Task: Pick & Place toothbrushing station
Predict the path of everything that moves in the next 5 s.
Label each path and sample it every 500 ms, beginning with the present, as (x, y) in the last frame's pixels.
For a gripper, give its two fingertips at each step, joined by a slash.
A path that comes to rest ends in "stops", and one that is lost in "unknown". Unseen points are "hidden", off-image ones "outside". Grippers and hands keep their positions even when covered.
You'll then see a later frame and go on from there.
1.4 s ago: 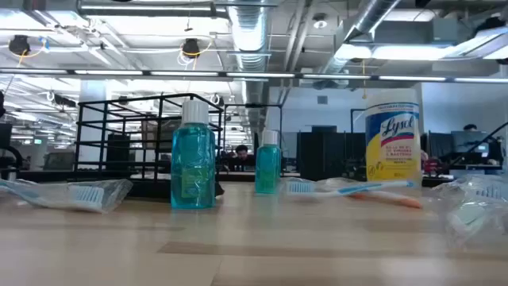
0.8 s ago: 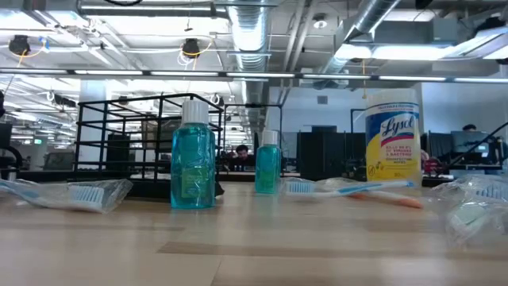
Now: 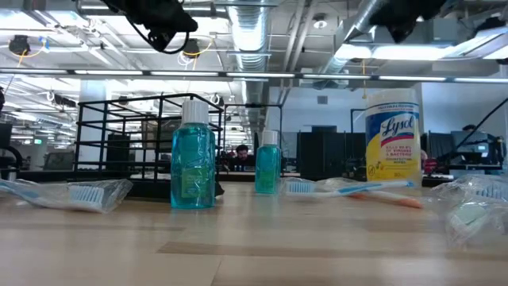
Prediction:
wrapped blue and white toothbrush: (349, 188) (349, 188) (349, 188) (349, 188) (349, 188) (349, 188) (349, 188) (349, 188) (346, 173) (306, 96) (264, 38)
robot's left gripper: (195, 26)/(195, 26) (193, 37)/(193, 37) (192, 38)/(192, 38) (193, 35)/(193, 35) (194, 34)/(194, 34) (194, 34)/(194, 34) (194, 34)/(194, 34) (194, 34)/(194, 34) (194, 34)/(194, 34) (194, 33)/(194, 33) (195, 29)/(195, 29)
robot's right gripper: (367, 28)/(367, 28) (356, 61)/(356, 61) (364, 121)/(364, 121) (357, 146)/(350, 148) (333, 166)/(325, 167) (332, 179)/(322, 178) (330, 195)/(321, 192) (321, 194)/(316, 193) (307, 172)/(307, 172) (271, 81)/(271, 81) (236, 10)/(236, 10)

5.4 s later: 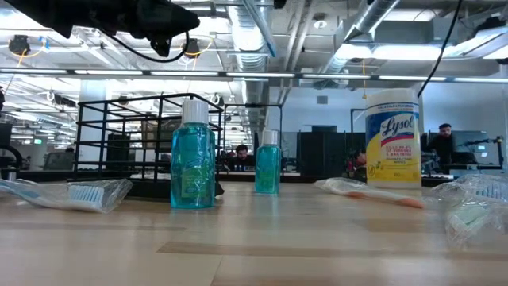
wrapped blue and white toothbrush: (252, 10) (251, 6) (251, 6) (251, 6) (251, 6) (251, 6) (246, 6) (223, 7) (199, 8) (177, 19) (155, 32)
robot's left gripper: (197, 22)/(195, 18) (214, 10)/outside outside outside outside outside outside outside outside outside (152, 13)/(151, 11)

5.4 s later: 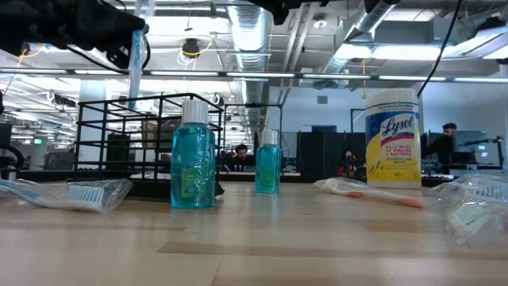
wrapped blue and white toothbrush: (138, 43) (132, 69) (131, 89) (134, 104) (135, 111) stops
robot's left gripper: (145, 28)/(144, 26) (140, 50)/(138, 49) (140, 69)/(138, 68) (145, 85)/(143, 83) (148, 90)/(143, 87) (151, 85)/(144, 78) (154, 74)/(147, 68) (162, 50)/(156, 43) (163, 37)/(155, 29) (136, 26)/(124, 17) (117, 44)/(100, 35)

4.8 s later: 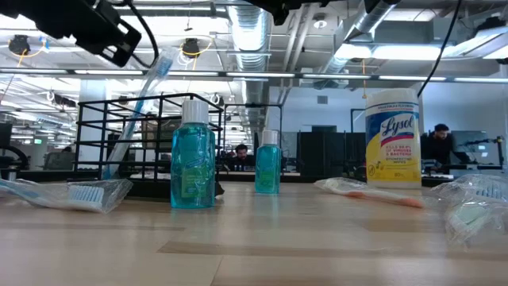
robot's left gripper: (119, 37)/(104, 27) (121, 59)/(105, 52) (111, 46)/(94, 42) (106, 77)/(89, 77) (65, 120)/(44, 125) (75, 133)/(55, 141) (92, 133)/(75, 143) (89, 149)/(70, 158) (90, 160)/(70, 170) (96, 157)/(63, 174) (85, 152)/(54, 163)

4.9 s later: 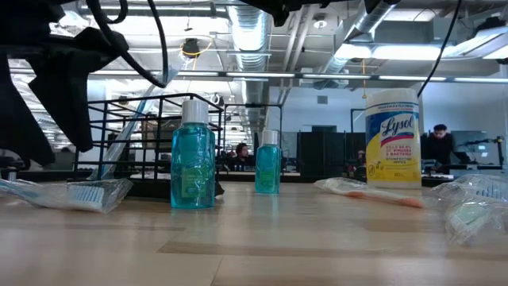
wrapped blue and white toothbrush: (49, 195) (49, 195) (49, 195) (48, 194) (49, 181) (52, 138) (57, 73) (67, 24) (80, 10) (104, 8) (134, 18)
robot's left gripper: (89, 145)/(58, 156) (89, 172)/(60, 183) (84, 179)/(63, 186) (85, 195)/(74, 199) (80, 187)/(80, 187) (88, 120)/(88, 120) (101, 24)/(101, 24) outside outside outside outside

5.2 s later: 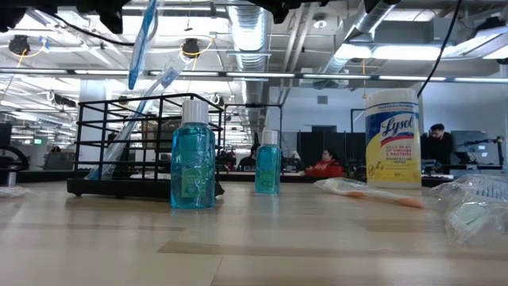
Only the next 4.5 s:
wrapped blue and white toothbrush: (147, 24) (141, 37) (135, 54) (139, 72) (140, 82) (141, 83) (139, 87) (136, 96) (131, 104) (122, 111)
robot's left gripper: outside outside (137, 17)/(137, 17) (147, 36)/(147, 36) (153, 44)/(153, 44) (153, 40)/(153, 40) (156, 51)/(156, 51) (155, 55)/(155, 55) (150, 67)/(150, 67) (146, 73)/(146, 73)

